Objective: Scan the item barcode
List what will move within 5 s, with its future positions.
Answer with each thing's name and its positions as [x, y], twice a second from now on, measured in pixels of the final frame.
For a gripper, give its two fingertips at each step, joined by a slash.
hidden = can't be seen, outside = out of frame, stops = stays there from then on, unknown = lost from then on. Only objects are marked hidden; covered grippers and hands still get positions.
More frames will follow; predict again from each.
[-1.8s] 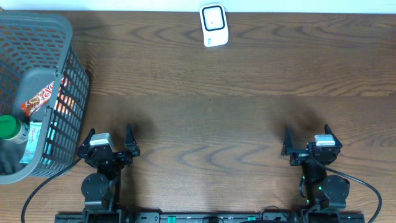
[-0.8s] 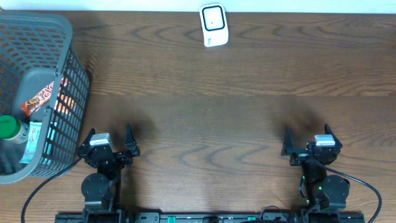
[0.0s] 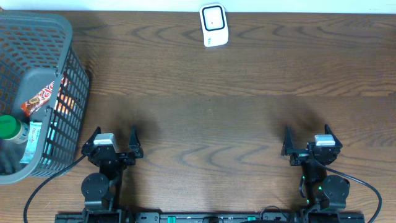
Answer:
robot's left gripper: [100, 128]/[133, 126] [102, 125]/[136, 126] [99, 108]/[135, 110] [112, 109]/[145, 113] [70, 74]/[110, 65] outside/[2, 80] outside outside/[6, 101] outside/[5, 111] outside/[3, 110] [2, 147]/[18, 121]

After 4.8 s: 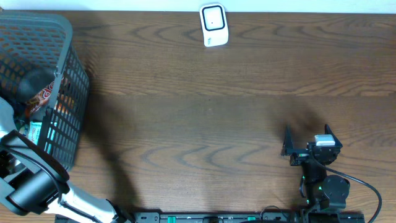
white jar with green lid: [11, 129] [12, 129] [12, 128] [7, 121] hidden [62, 50] [152, 65] [176, 92] [178, 95] stops
robot's left gripper: outside/[11, 116] [4, 146]/[18, 123] [5, 142]/[16, 124] outside outside [66, 52]/[85, 37] [145, 70]/[166, 64] [166, 86]/[187, 86] [168, 95]/[185, 88] [167, 98]/[184, 89] [167, 100]/[183, 91]

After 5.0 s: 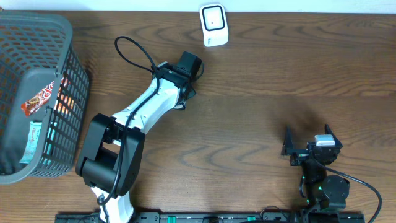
robot's left gripper: [167, 100]/[183, 91] [164, 102]/[181, 92] [158, 99]/[183, 87] [140, 75]/[172, 60] [108, 71]/[147, 61] [37, 75]/[80, 55] outside outside/[4, 55] [15, 102]/[35, 74] [31, 107]/[50, 82] [43, 107]/[62, 82]

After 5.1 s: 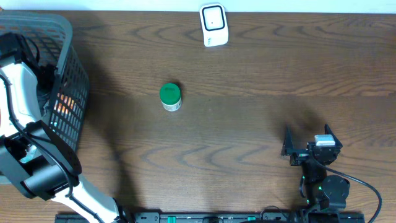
small orange and white pack: [64, 104] [64, 104] [62, 103] [59, 101] [51, 97] [40, 87] [105, 79] [184, 88] [219, 112] [220, 131] [218, 135]
robot's left gripper: [45, 108]/[62, 83] [53, 116]/[68, 92] [54, 115]/[67, 90] [57, 114]/[66, 100] [35, 98]/[43, 82] [1, 88]/[9, 67] [93, 65]/[106, 52] [192, 75]/[210, 77] [225, 101]/[238, 111] [221, 94]/[239, 110] [215, 64]/[242, 83]

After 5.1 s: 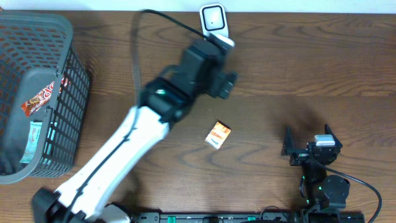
robot's left gripper: [197, 52]/[229, 69] [49, 45]/[90, 33] outside/[21, 71] [14, 124]/[31, 95] [29, 133]/[44, 106] [31, 134]/[44, 107] [40, 139]/[51, 114] [40, 144]/[50, 125] [46, 143]/[49, 139] [36, 134]/[36, 133] [28, 126]/[29, 125]

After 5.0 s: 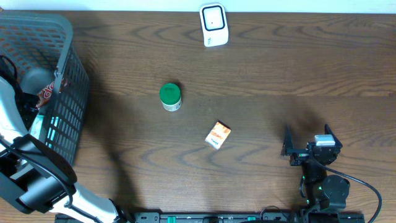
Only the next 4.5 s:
teal soft packet: [40, 136] [40, 136] [40, 136] [40, 136] [38, 137] [29, 131] [16, 111] [26, 62] [115, 53] [203, 76]
robot's left gripper: [28, 126]/[29, 125] [18, 139]/[41, 114] [14, 128]/[47, 116] [26, 138]/[58, 135] [29, 135]/[57, 131] [40, 134]/[54, 130] [5, 109]/[21, 102] [2, 56]/[20, 50] [113, 37]/[127, 40] [208, 64]/[220, 69]

